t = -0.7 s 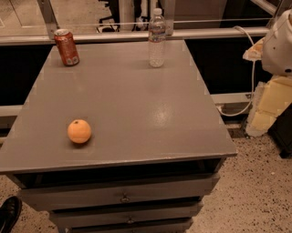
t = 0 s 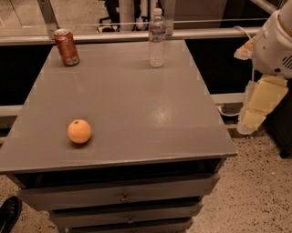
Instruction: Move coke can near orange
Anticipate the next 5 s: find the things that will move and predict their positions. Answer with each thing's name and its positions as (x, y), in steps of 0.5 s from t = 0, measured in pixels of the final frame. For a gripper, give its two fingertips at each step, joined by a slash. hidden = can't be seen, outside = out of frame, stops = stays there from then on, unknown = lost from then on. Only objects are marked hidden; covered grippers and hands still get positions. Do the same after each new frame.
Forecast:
robot gripper: (243, 131)/(236, 55) (198, 115)/(199, 49) (182, 110)/(185, 47) (157, 99)/(165, 44) (130, 86)/(145, 40) (104, 73)/(124, 34) (92, 67)/(115, 31) (87, 65)/(110, 29) (76, 62)/(102, 28) (62, 60)/(93, 29) (52, 60)/(83, 32)

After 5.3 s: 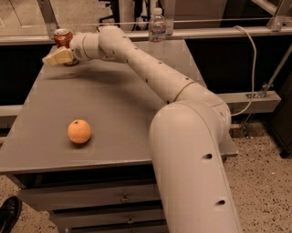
red coke can: (67, 47) (62, 49) (63, 47) (68, 43) (73, 46) (82, 72) (89, 89) (94, 101) (99, 113) stops
orange: (79, 131) (79, 131) (79, 131) (79, 131) (79, 131) (79, 131) (77, 132) (75, 133) (72, 134) (70, 133) (68, 132)
robot gripper: (45, 61)/(76, 34) (50, 57)/(65, 41) (55, 52)/(65, 41) (58, 48)/(70, 36) (63, 52)/(75, 39) (72, 78)/(84, 64) (79, 96)/(91, 79) (84, 109)/(96, 91) (89, 122)/(101, 102) (90, 132)/(107, 100) (90, 142)/(112, 97)

